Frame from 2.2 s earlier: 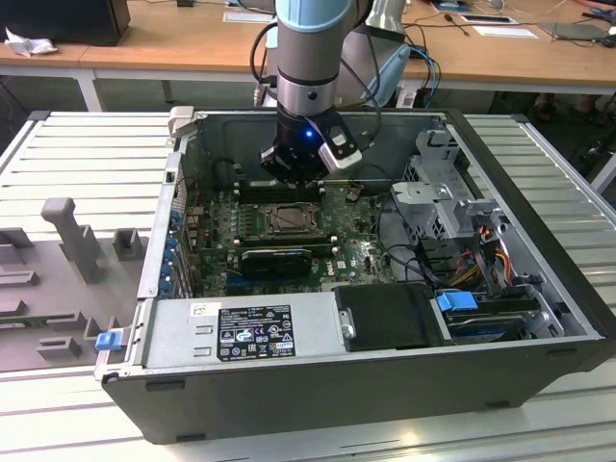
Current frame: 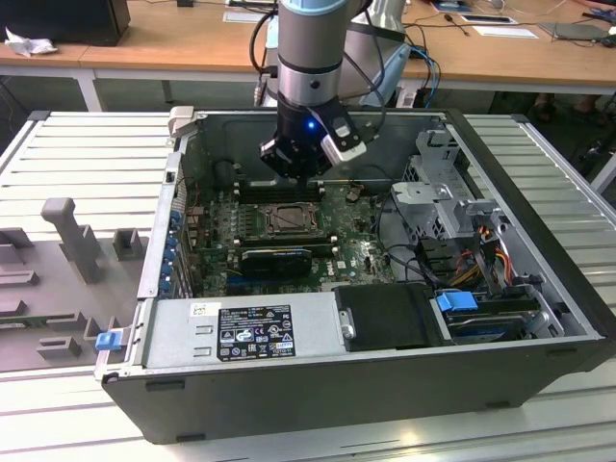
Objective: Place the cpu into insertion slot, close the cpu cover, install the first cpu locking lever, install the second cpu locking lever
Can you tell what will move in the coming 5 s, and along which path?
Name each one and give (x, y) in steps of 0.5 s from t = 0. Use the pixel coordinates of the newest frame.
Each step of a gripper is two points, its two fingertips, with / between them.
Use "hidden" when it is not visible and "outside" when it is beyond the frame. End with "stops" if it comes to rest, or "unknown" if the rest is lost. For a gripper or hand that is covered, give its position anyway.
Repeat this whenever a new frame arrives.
gripper: (300, 193)/(300, 193) (301, 191)/(300, 191) (301, 194)/(301, 194) (302, 195)/(301, 195) (302, 193)/(301, 193) (302, 196)/(302, 196) (303, 204)/(303, 204) (303, 211)/(303, 211) (304, 214)/(303, 214) (303, 218)/(303, 218) (298, 222)/(298, 222)

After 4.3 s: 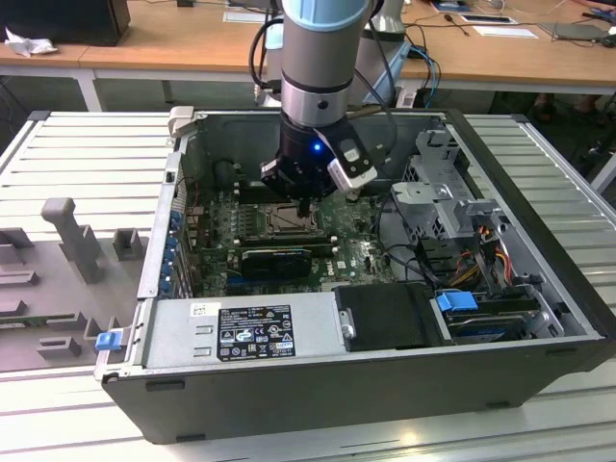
gripper: (303, 216)/(303, 216) (300, 221)/(300, 221) (286, 225)/(286, 225) (280, 228)/(279, 228) (277, 232)/(277, 232) (274, 233)/(273, 233) (272, 234)/(271, 234) (269, 235)/(268, 235) stops

